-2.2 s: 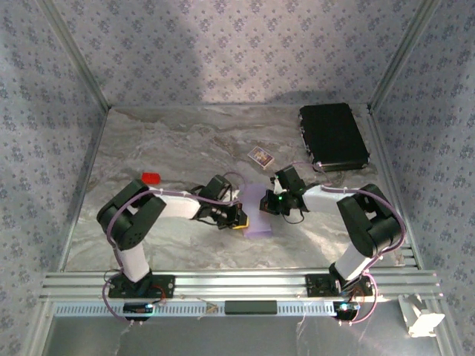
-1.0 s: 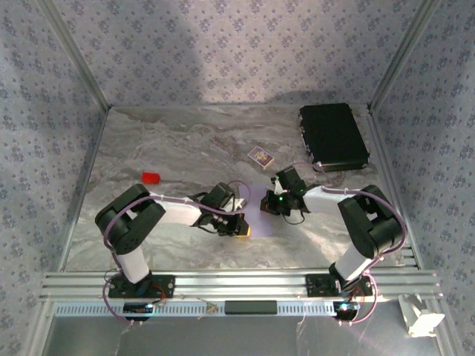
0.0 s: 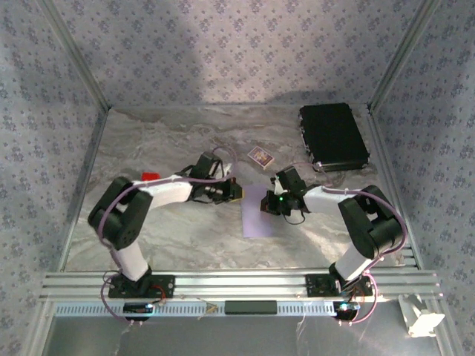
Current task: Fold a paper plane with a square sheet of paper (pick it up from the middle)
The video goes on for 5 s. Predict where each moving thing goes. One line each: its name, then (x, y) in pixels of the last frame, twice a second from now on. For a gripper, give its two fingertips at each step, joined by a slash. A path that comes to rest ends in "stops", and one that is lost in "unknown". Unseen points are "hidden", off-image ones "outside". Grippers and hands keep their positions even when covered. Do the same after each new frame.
robot's left gripper: (243, 197)/(243, 197) (245, 194)/(245, 194) (242, 186)/(242, 186) (240, 180)/(240, 180) (245, 182)/(245, 181) (250, 187)/(250, 186) (249, 191)/(249, 191) (249, 191)/(249, 191) (249, 191)/(249, 191) (249, 191)/(249, 191) (242, 187)/(252, 182)
robot's right gripper: (262, 208)/(262, 209) (262, 209)/(262, 209) (262, 209)/(262, 209) (260, 207)/(260, 207) (285, 204)/(289, 207) (277, 214)/(282, 218) (265, 225)/(273, 230) (262, 225)/(270, 230) (258, 219)/(265, 224) (259, 213)/(263, 217) (260, 213)/(260, 213)

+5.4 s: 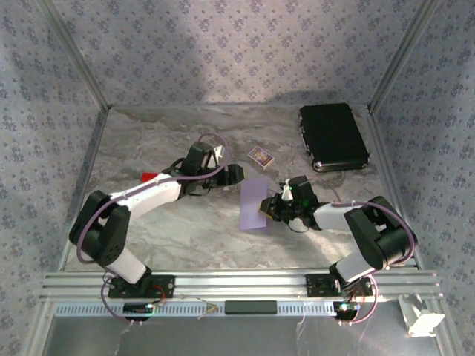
purple sheet of paper: (254, 204) (254, 204) (254, 204) (254, 204) (254, 204) (254, 204) (254, 204) (258, 208) (261, 212) stops
robot's left gripper: (228, 179)/(243, 176) (232, 193)/(242, 192) (247, 208)/(259, 215) (252, 216)/(264, 231) (257, 217)/(267, 235) (255, 215)/(263, 230) (258, 221)/(260, 226) (261, 221)/(261, 221) (268, 225)/(268, 225) (264, 224)/(264, 224) (262, 223)/(262, 223)
robot's right gripper: (259, 208)/(261, 210) (260, 205)/(262, 206) (261, 206)/(262, 207) (261, 206)/(262, 207) (261, 206)/(262, 207) (261, 206)/(262, 207) (261, 205)/(263, 206) (272, 200)/(276, 204) (287, 200)/(291, 204) (281, 218)/(281, 218) (271, 223)/(271, 223)

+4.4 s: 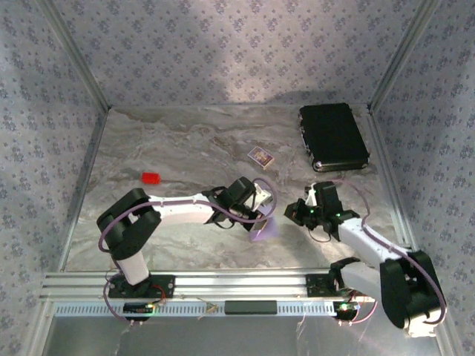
robot's left gripper: (265, 224)/(265, 224) (262, 223)/(262, 224) (256, 221)/(256, 221) (253, 219)/(253, 219) (252, 220)/(252, 220) (251, 220)/(252, 220) (251, 218)/(251, 218) stops
robot's right gripper: (284, 213)/(284, 213) (271, 222)/(271, 222) (272, 223)/(272, 223) (272, 223)/(272, 223) (268, 220)/(268, 220) stops

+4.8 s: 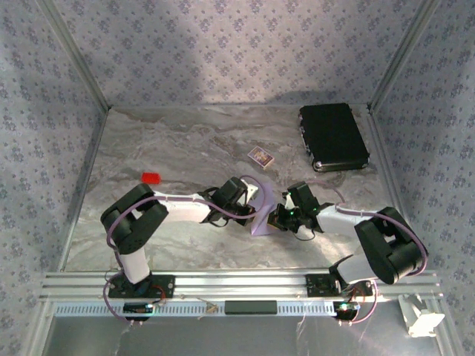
robot's right gripper: (268, 222)/(268, 222) (268, 222)/(268, 222) (267, 213)/(267, 214) (259, 211)/(259, 211) (262, 215)/(262, 215) (267, 209)/(267, 209) (271, 205)/(271, 205) (278, 205)/(278, 205) (268, 206)/(268, 207) (267, 212)/(267, 212) (267, 211)/(267, 211)

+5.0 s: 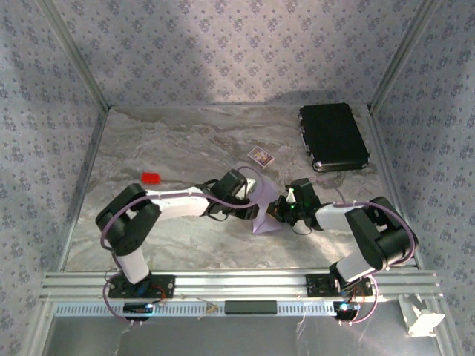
robot's left gripper: (248, 210)/(256, 212) (261, 214)/(262, 215) (268, 220)/(269, 220) (265, 225)/(266, 225) (262, 228)/(264, 228) (258, 234)/(260, 234) (257, 235)/(259, 235) (263, 220)/(266, 220) (260, 227)/(260, 227) stops
robot's right gripper: (267, 211)/(267, 211) (267, 211)/(267, 211) (267, 211)/(267, 211) (267, 211)/(267, 211) (267, 211)/(267, 211) (267, 211)/(267, 211) (267, 211)/(267, 211) (267, 211)/(268, 211) (268, 210)/(268, 211) (266, 214)/(266, 214) (277, 205)/(277, 205)

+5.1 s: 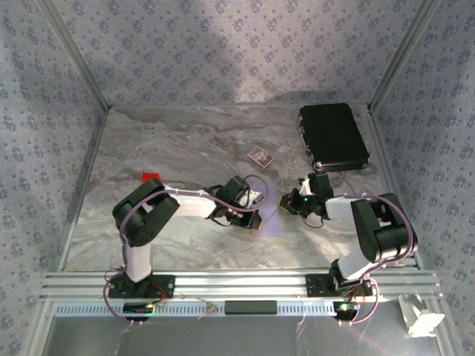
robot's left gripper: (260, 227)/(260, 227) (259, 227)/(259, 227) (257, 224)/(257, 224) (266, 218)/(266, 218) (265, 220)/(265, 220) (260, 225)/(261, 225) (253, 231)/(255, 232) (255, 227)/(257, 227) stops
robot's right gripper: (279, 204)/(279, 204) (268, 206)/(268, 207) (268, 210)/(268, 210) (268, 210)/(268, 210) (268, 210)/(268, 210) (268, 210)/(268, 210) (268, 210)/(268, 210) (268, 210)/(268, 210) (267, 208)/(267, 208) (264, 215)/(264, 215) (279, 203)/(279, 203)

